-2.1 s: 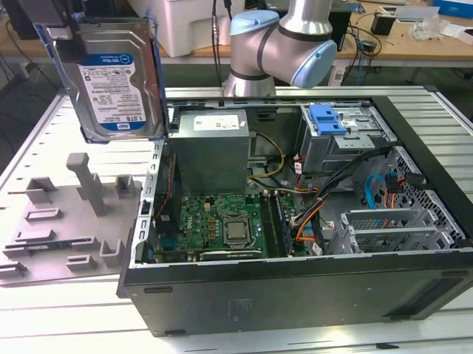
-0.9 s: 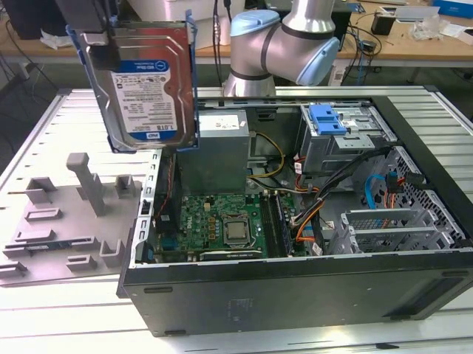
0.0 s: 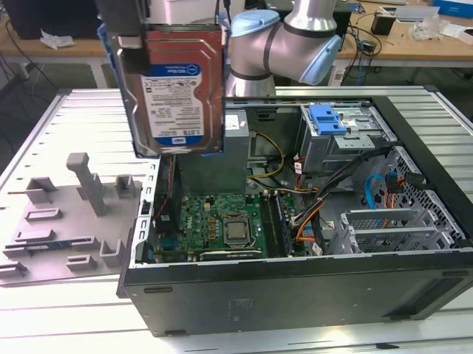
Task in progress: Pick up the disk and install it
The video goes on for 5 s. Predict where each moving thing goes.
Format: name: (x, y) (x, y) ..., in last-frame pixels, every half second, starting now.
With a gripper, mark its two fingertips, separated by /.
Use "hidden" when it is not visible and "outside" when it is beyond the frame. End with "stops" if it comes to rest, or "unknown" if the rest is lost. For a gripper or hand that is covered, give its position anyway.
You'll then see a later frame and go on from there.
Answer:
hard drive in blue caddy: (170, 93) (195, 96) (219, 98) (239, 101) (259, 104) (280, 107) (305, 110) (324, 112) (334, 113) stops
gripper: (146, 64)/(144, 76) (163, 65)/(162, 77) (189, 67)/(190, 80) (212, 69)/(214, 82) (232, 71)/(236, 84) (254, 73)/(259, 87) (277, 76)/(285, 90) (302, 78)/(312, 92) (309, 79)/(319, 93) stops

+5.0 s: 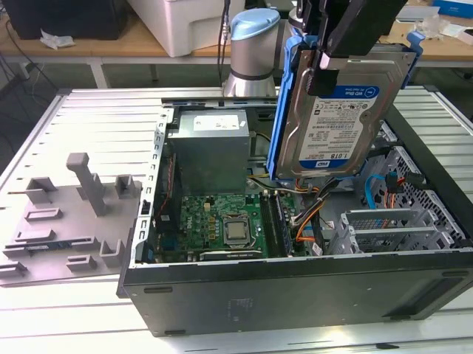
hard drive in blue caddy: (336, 114) (337, 114) (337, 114) (338, 114) (348, 115) (358, 116) (367, 117) (375, 118) (379, 119) (383, 120) (387, 121)
gripper: (309, 79)/(319, 93) (309, 79)/(319, 93) (309, 79)/(319, 93) (313, 79)/(323, 93) (322, 79)/(332, 93) (329, 79)/(340, 93) (338, 80)/(350, 94) (350, 81)/(363, 95) (360, 83)/(373, 97) stops

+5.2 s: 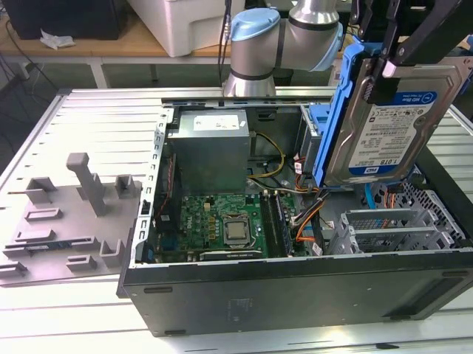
hard drive in blue caddy: (389, 122) (390, 122) (392, 124) (400, 127) (406, 129) (410, 131) (415, 133) (419, 135) (423, 137) (427, 138) (432, 140)
gripper: (362, 84)/(375, 99) (363, 85)/(376, 101) (364, 87)/(378, 103) (368, 88)/(382, 104) (381, 91)/(396, 107) (385, 93)/(400, 110) (389, 95)/(403, 112) (394, 96)/(408, 113) (399, 98)/(413, 115) (406, 100)/(421, 117) (412, 100)/(427, 118)

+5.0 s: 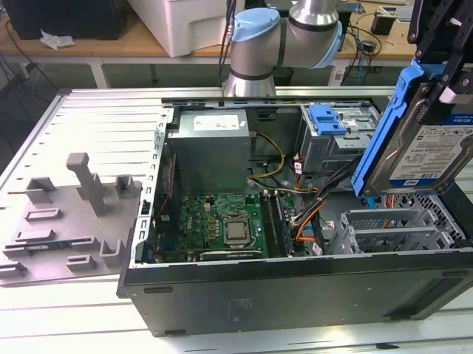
hard drive in blue caddy: (432, 140) (432, 141) (433, 141) (434, 142) (434, 144) (435, 145) (436, 146) (438, 148) (436, 151) (434, 153) (433, 156)
gripper: (412, 100)/(427, 118) (413, 101)/(427, 118) (413, 102)/(427, 119) (414, 102)/(428, 119) (413, 104)/(428, 121) (413, 106)/(428, 123) (416, 107)/(431, 124) (416, 109)/(431, 127) (415, 112)/(430, 129) (414, 115)/(428, 132) (412, 118)/(427, 135)

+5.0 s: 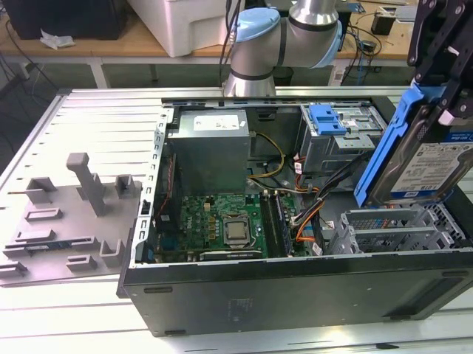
hard drive in blue caddy: (433, 156) (432, 157) (431, 159) (430, 160) (429, 162) (429, 163) (428, 165) (427, 166) (426, 167) (425, 169) (423, 171)
gripper: (412, 118)/(427, 135) (411, 120)/(425, 137) (410, 123)/(424, 140) (409, 125)/(423, 142) (409, 126)/(422, 144) (408, 127)/(422, 145) (408, 129)/(421, 146) (407, 130)/(420, 148) (406, 132)/(419, 150) stops

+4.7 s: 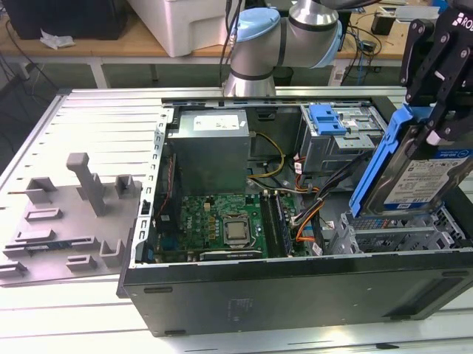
hard drive in blue caddy: (424, 170) (423, 171) (422, 173) (421, 174) (420, 175) (419, 176) (419, 177) stops
gripper: (404, 134)/(417, 152) (403, 136)/(416, 154) (403, 138)/(415, 155) (402, 139)/(414, 157) (401, 140)/(413, 158) (400, 142)/(412, 160) (400, 143)/(412, 161) (399, 145)/(411, 163) stops

